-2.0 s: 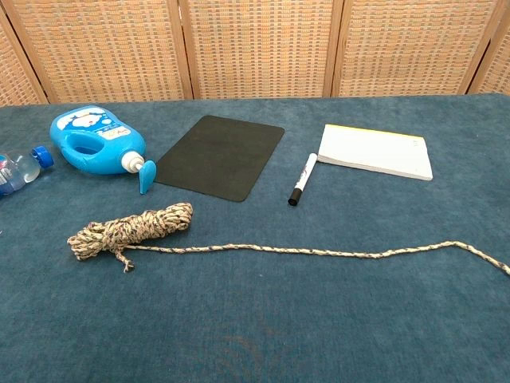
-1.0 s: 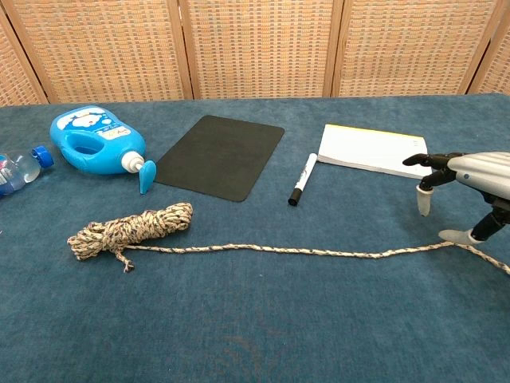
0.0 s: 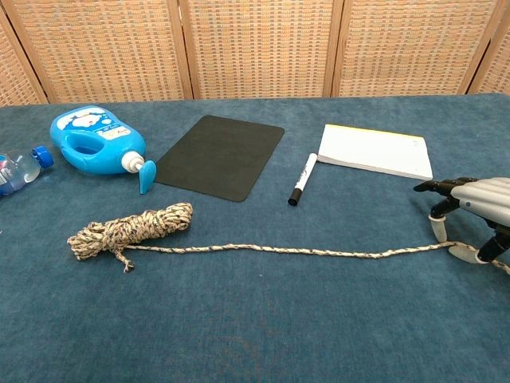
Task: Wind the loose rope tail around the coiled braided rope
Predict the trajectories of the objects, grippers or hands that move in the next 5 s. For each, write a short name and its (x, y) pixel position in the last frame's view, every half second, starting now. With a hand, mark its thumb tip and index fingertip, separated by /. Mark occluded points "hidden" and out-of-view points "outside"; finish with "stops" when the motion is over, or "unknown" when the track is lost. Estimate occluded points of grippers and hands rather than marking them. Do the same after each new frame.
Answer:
coiled braided rope: (143, 228) (143, 228) (143, 228) (143, 228) (143, 228) (143, 228) (143, 228) (143, 227) (141, 223) (151, 173) (198, 138)
left robot hand: outside outside outside outside outside (102, 251)/(129, 196) (113, 250)/(135, 208) (118, 248)/(137, 215) (116, 239)/(127, 217) (128, 188)/(140, 164) (175, 149)/(188, 126)
right robot hand: (449, 249)/(442, 242) (451, 248)/(445, 243) (450, 246)/(446, 243) (449, 240)/(446, 240) (449, 228)/(447, 229) (451, 224)/(448, 225) (452, 221)/(449, 222) (452, 218)/(449, 219) (453, 215)/(449, 216) (445, 174)/(441, 177) (433, 61)/(425, 67)

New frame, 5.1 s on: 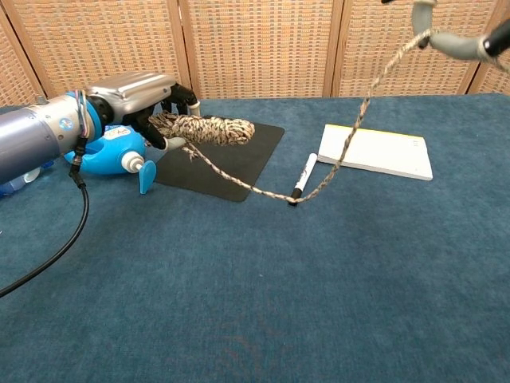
coiled braided rope: (208, 131) (239, 145) (256, 159) (265, 174) (267, 189) (271, 174) (277, 94) (271, 38) (263, 39) (254, 42) (248, 50)
left robot hand: (185, 141)/(198, 119) (215, 154)/(228, 134) (234, 168)/(247, 149) (243, 183)/(259, 164) (242, 198)/(262, 178) (240, 186)/(262, 159) (241, 121)/(260, 81) (249, 69)/(255, 32) (246, 62)/(248, 30) (237, 63)/(237, 34) (233, 71)/(231, 42)
right robot hand: (430, 38)/(422, 45) outside outside outside outside outside outside (386, 27)/(383, 21) (395, 69)/(389, 69) (402, 93)/(397, 95) (398, 86)/(391, 91)

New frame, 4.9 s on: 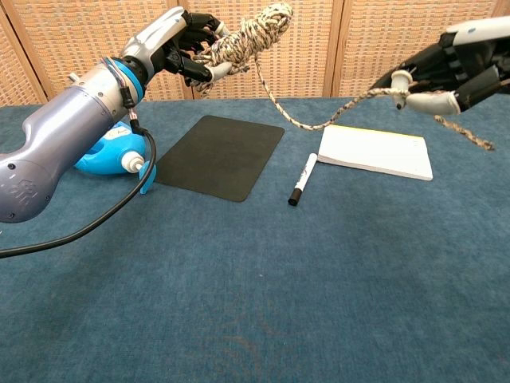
coiled braided rope: (246, 45) (257, 72) (272, 94) (278, 101) (281, 104) (287, 118) (292, 129) (294, 126) (298, 93) (294, 61) (283, 50)
left robot hand: (231, 65)/(229, 37) (238, 92)/(242, 64) (253, 113)/(259, 86) (260, 118)/(266, 91) (264, 121)/(269, 94) (268, 133)/(277, 109) (271, 144)/(284, 118) (269, 142)/(285, 113) (272, 115)/(285, 81) (270, 87)/(277, 53) (265, 75)/(266, 43)
right robot hand: (406, 101)/(400, 105) (363, 30)/(355, 37) outside outside outside outside outside (325, 1)/(321, 0) (342, 20)/(337, 19) (364, 66)/(359, 64) (373, 101)/(368, 101)

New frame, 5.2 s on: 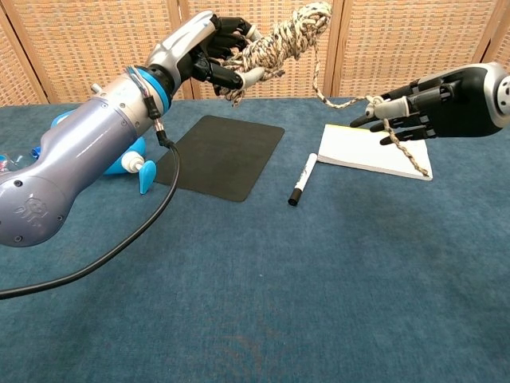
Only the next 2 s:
coiled braided rope: (279, 47) (277, 40) (277, 36) (278, 27) (270, 11)
left robot hand: (264, 71)/(262, 41) (263, 62)/(259, 33) (263, 59)/(260, 29) (266, 52)/(262, 20) (268, 21)/(263, 3)
right robot hand: (375, 111)/(370, 111) (369, 125)/(364, 126) (364, 144)/(359, 146) (366, 155)/(359, 155) (406, 162)/(377, 108)

